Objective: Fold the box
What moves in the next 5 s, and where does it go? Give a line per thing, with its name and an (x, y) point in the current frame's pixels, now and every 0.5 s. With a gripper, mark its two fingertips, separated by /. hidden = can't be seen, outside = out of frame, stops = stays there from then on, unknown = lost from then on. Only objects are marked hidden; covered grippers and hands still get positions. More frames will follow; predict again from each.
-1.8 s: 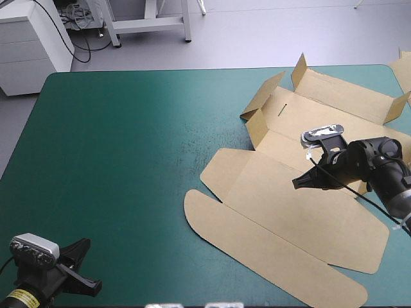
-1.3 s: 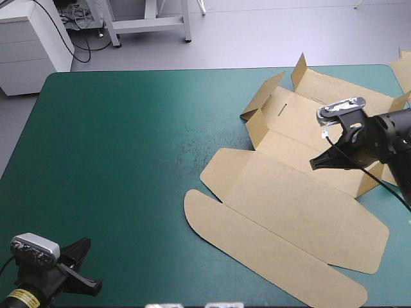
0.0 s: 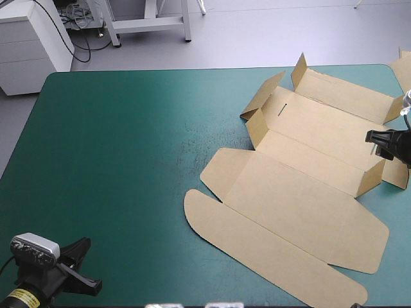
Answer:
brown cardboard box: (302, 184) (302, 184) (302, 184) (300, 184) (295, 181) (290, 179) (256, 182) (223, 204) (211, 215) stops
right gripper: (377, 153)/(403, 164) (369, 162)/(394, 171) (365, 170)/(389, 179) (358, 171)/(378, 180) (347, 159)/(358, 164) (335, 147)/(339, 148) (282, 138)/(284, 137) (231, 151)/(232, 148) (208, 157)/(208, 155) (206, 158)/(206, 145) (195, 142)/(196, 126)

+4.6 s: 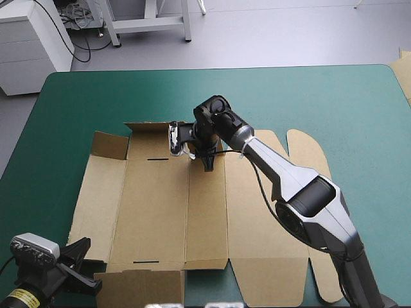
left gripper: (85, 238)/(90, 240) (86, 238)/(91, 240) (86, 238)/(91, 240) (86, 238)/(91, 240) (86, 238)/(91, 240) (86, 238)/(91, 240) (79, 236)/(99, 242) (77, 230)/(106, 240) (75, 207)/(102, 213) (89, 181)/(110, 188) (82, 187)/(95, 193)
right gripper: (206, 158)/(206, 144) (194, 139)/(196, 123) (201, 111)/(214, 96) (260, 159)/(275, 140) (309, 204)/(324, 186) (329, 245)/(334, 241) (339, 250)/(342, 246) (340, 246)/(343, 242) (332, 244)/(335, 240) stops

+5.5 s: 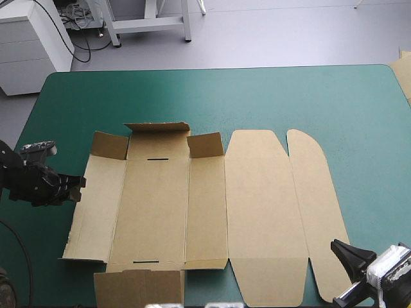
brown cardboard box: (210, 216) (210, 216) (210, 216) (214, 215) (216, 214) (217, 214) (218, 213) (212, 212) (204, 211) (208, 213) (212, 214)
left gripper: (74, 193)/(80, 197) (77, 207)/(85, 209) (80, 222)/(90, 221) (99, 220)/(105, 218) (113, 206)/(116, 205) (121, 188)/(125, 188) (130, 170)/(134, 172) (150, 166)/(154, 168) (175, 168)/(178, 170) (186, 173)/(189, 175) (190, 176)/(194, 177)

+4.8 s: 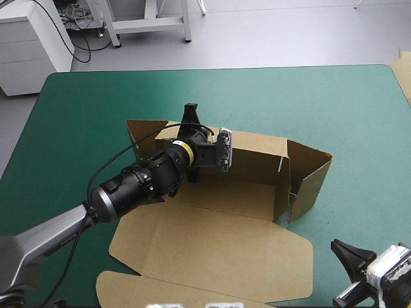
brown cardboard box: (213, 215) (211, 211) (209, 210) (209, 210) (209, 210) (209, 210) (209, 210) (209, 210) (209, 211) (205, 211) (202, 212)
left gripper: (191, 178)/(194, 179) (189, 170)/(193, 171) stops
right gripper: (331, 244)/(335, 240) (332, 243)/(337, 239) (327, 246)/(342, 234) (328, 216)/(341, 199) (329, 185)/(340, 163) (329, 157)/(337, 131) (315, 150)/(324, 134) (301, 143)/(310, 136) (289, 140)/(299, 142) (288, 165)/(302, 171) (285, 187)/(301, 194)

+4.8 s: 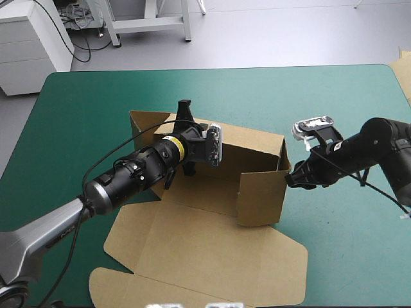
brown cardboard box: (202, 212) (202, 212) (202, 212) (203, 212) (208, 213) (212, 215) (216, 216) (221, 214) (234, 218) (247, 216) (253, 218)
left gripper: (189, 173)/(193, 173) (189, 173)/(193, 173) (188, 174)/(192, 175) (188, 175)/(192, 176) (191, 162)/(187, 183) (194, 149)/(183, 191) (196, 142)/(180, 199) (193, 150)/(181, 211) (158, 135)/(160, 194) (116, 141)/(124, 151) (98, 197)/(103, 200)
right gripper: (288, 179)/(303, 187) (280, 194)/(297, 201) (261, 184)/(278, 195) (264, 180)/(279, 178) (265, 175)/(277, 174) (266, 170)/(274, 169) (266, 164)/(272, 163) (266, 155)/(272, 154) (286, 155)/(290, 155) (288, 149)/(293, 148) (288, 150)/(293, 149)

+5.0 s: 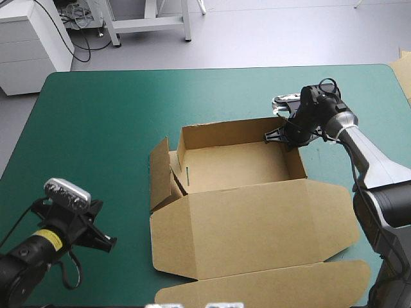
brown cardboard box: (253, 218) (253, 218) (253, 219) (253, 219) (253, 219) (256, 216) (270, 196) (278, 188) (278, 189) (276, 189) (274, 189)
left gripper: (97, 200)/(102, 203) (90, 229)/(95, 230) (91, 230)/(96, 232) (91, 230)/(96, 232) (91, 230)/(96, 232) (91, 230)/(96, 232) (88, 228)/(98, 232) (81, 215)/(107, 224) (89, 188)/(113, 195) (111, 166)/(131, 171) (134, 163)/(145, 169)
right gripper: (288, 150)/(293, 150) (285, 142)/(296, 140) (286, 122)/(307, 120) (291, 129)/(314, 127) (288, 164)/(306, 159) (295, 159)/(300, 158) (317, 139)/(322, 137) (333, 134)/(338, 133) (332, 136)/(337, 134) stops

